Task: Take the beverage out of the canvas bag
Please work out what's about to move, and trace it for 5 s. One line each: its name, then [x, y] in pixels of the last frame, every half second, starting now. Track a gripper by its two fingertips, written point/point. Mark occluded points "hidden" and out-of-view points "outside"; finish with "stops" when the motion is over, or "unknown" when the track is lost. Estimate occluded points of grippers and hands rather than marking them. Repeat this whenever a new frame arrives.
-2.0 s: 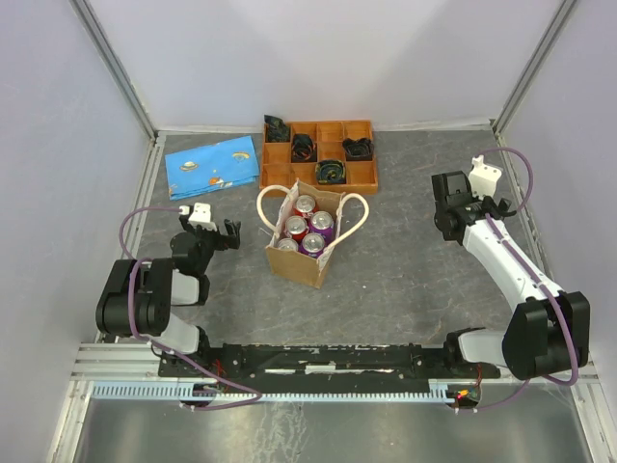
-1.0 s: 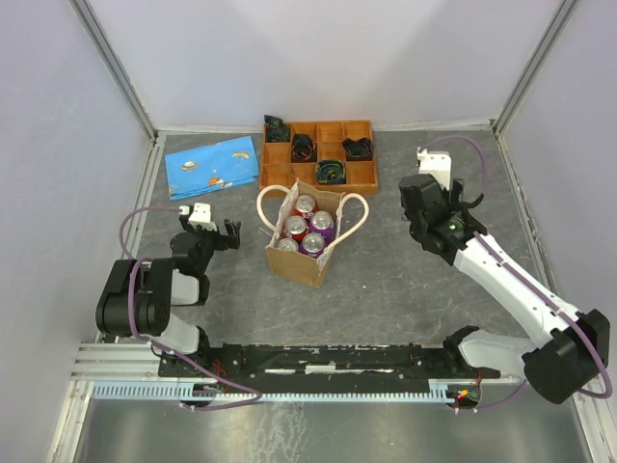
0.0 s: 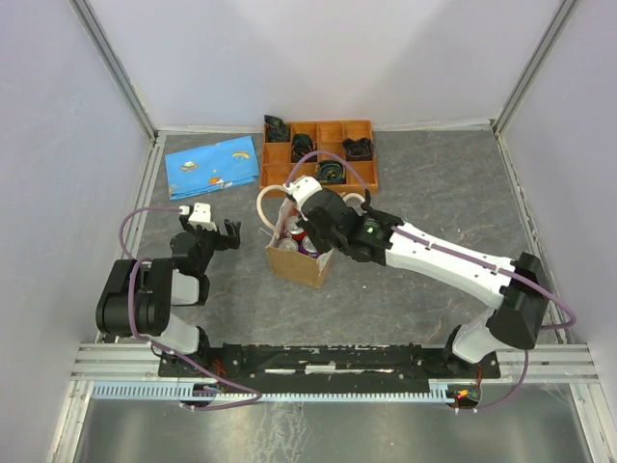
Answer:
robot's right gripper: [313, 235]/[314, 234] [300, 266]/[314, 253] [292, 271]/[316, 248] [298, 264]/[323, 241] [303, 262]/[326, 238] [305, 256]/[328, 236] [306, 259]/[324, 244] [306, 258]/[325, 242] [309, 227]/[329, 210] [338, 176]/[365, 163] [421, 165]/[449, 167]

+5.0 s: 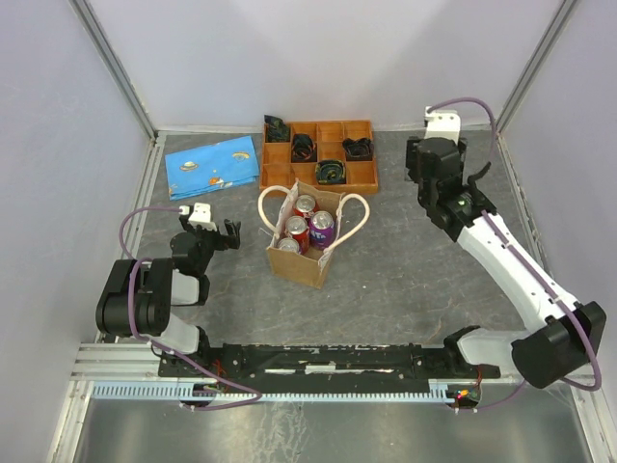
robot's right gripper: [417, 159]/[446, 160] [410, 201]/[435, 201] [408, 205]/[432, 206] [407, 209]/[434, 212] [411, 189]/[445, 193] [364, 160]/[400, 154] [318, 199]/[348, 184] [304, 219]/[333, 203] [290, 239]/[317, 222] [277, 255]/[304, 236] [274, 258]/[302, 241]

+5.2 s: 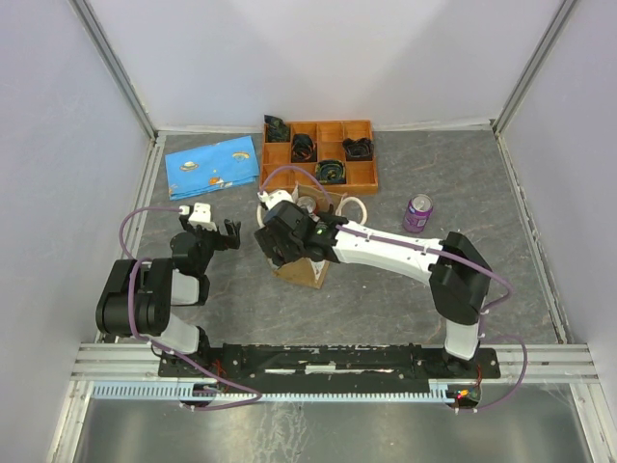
purple soda can: hidden hidden hidden [295, 244] hidden hidden hidden [382, 206] [378, 216] stops
robot's right gripper: [273, 260]/[300, 243] [274, 264]/[299, 249] [276, 264]/[297, 251] [287, 259]/[307, 243] [287, 217]/[310, 199] [377, 161]/[408, 155] [390, 182]/[417, 179] [369, 201]/[393, 197] [367, 213]/[390, 210] [362, 213]/[390, 210] [370, 197]/[402, 193]

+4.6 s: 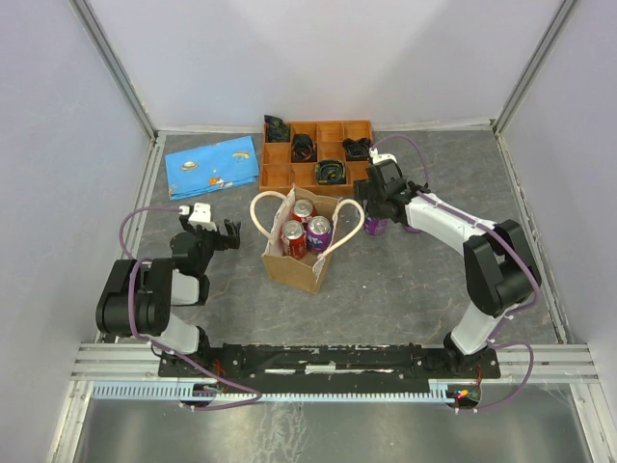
purple soda can: [319, 234] [319, 234] [319, 234] [319, 234] [319, 234] [319, 234] [319, 234] [320, 228] [332, 202] [363, 214] [394, 226]
robot's right gripper: [362, 212]/[391, 209] [372, 185]/[405, 181] [346, 171]/[377, 154] [315, 221]/[336, 197] [311, 234]/[329, 211] [308, 244]/[325, 221] [310, 242]/[324, 225] [311, 240]/[325, 222] [320, 192]/[340, 172] [393, 164]/[424, 154] [427, 223]/[455, 222]

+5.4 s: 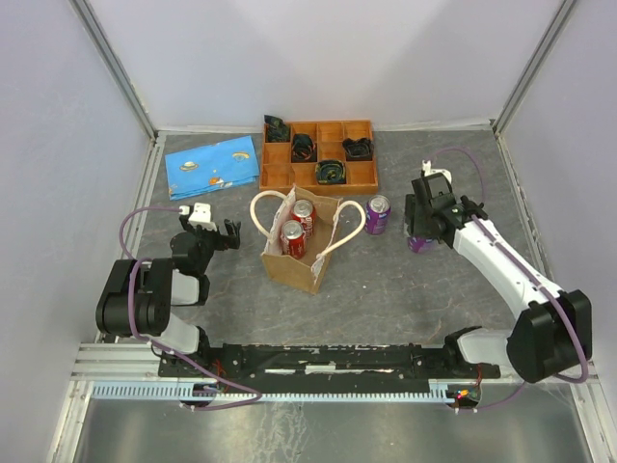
robot's right gripper: [412, 231]/[438, 232] [406, 241]/[431, 243] [404, 239]/[437, 241] [397, 176]/[433, 175] [306, 213]/[335, 194] [287, 235]/[314, 216] [278, 238]/[306, 224] [279, 243]/[305, 231] [283, 242]/[305, 232] [287, 228]/[308, 216] [321, 187]/[348, 174]

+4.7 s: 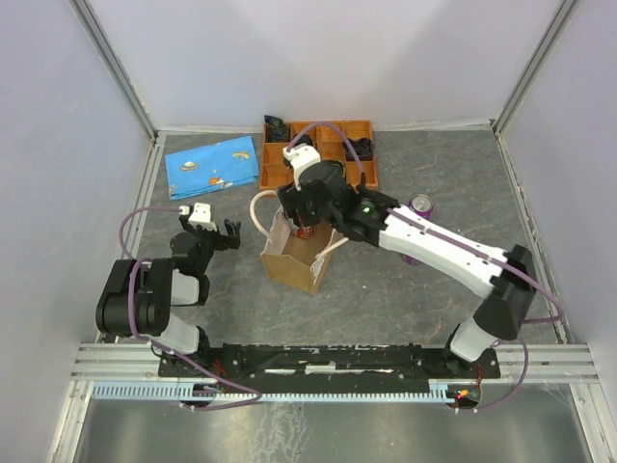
robot's right gripper: [287, 212]/[310, 199] [354, 178]/[384, 169] [390, 211]/[418, 206] [371, 239]/[396, 233] [371, 247]/[395, 243] [367, 246]/[397, 242] [368, 226]/[402, 221] [340, 190]/[375, 179] [293, 214]/[321, 197] [292, 221]/[319, 207] [291, 222]/[316, 211]

